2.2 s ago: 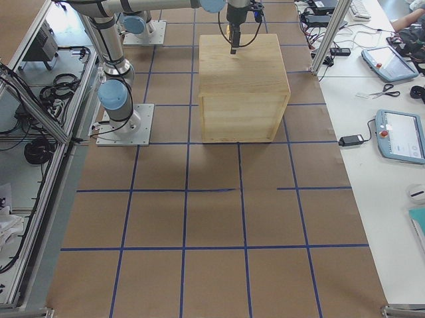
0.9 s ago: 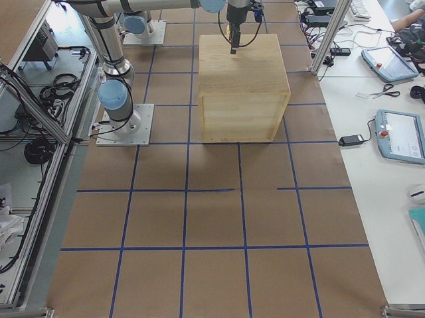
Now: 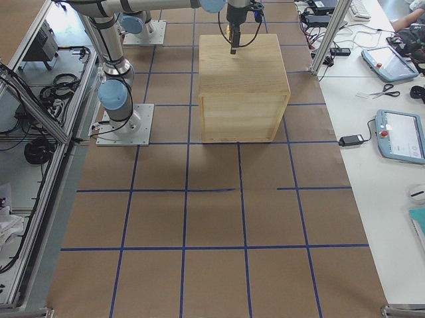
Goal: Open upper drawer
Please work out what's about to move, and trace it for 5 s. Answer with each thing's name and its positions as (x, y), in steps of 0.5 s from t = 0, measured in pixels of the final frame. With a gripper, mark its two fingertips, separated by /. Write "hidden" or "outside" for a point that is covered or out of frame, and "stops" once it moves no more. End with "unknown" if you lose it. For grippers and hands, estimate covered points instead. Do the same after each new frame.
robot's left gripper: outside/(237, 4) (236, 22)/(239, 25) (234, 36)/(238, 38) (234, 42)/(237, 43) (234, 45)/(237, 47) (234, 46)/(236, 48) (235, 46)/(237, 49) (238, 43)/(238, 48) (240, 38)/(241, 43) (244, 32)/(246, 36) (245, 27)/(247, 31)

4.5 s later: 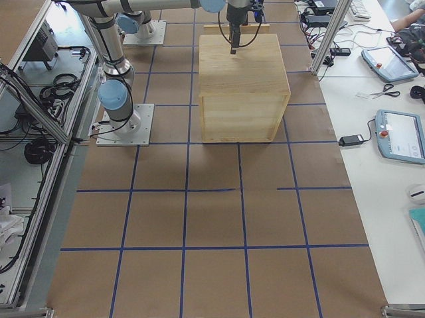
wooden upper drawer: (238, 54) (238, 49) (238, 45) (237, 42) (237, 39) stops
robot's left gripper: (244, 32)/(245, 37) (245, 27)/(247, 31) (244, 24)/(246, 27) (242, 20)/(245, 23) (237, 8)/(239, 12) outside outside outside outside outside outside

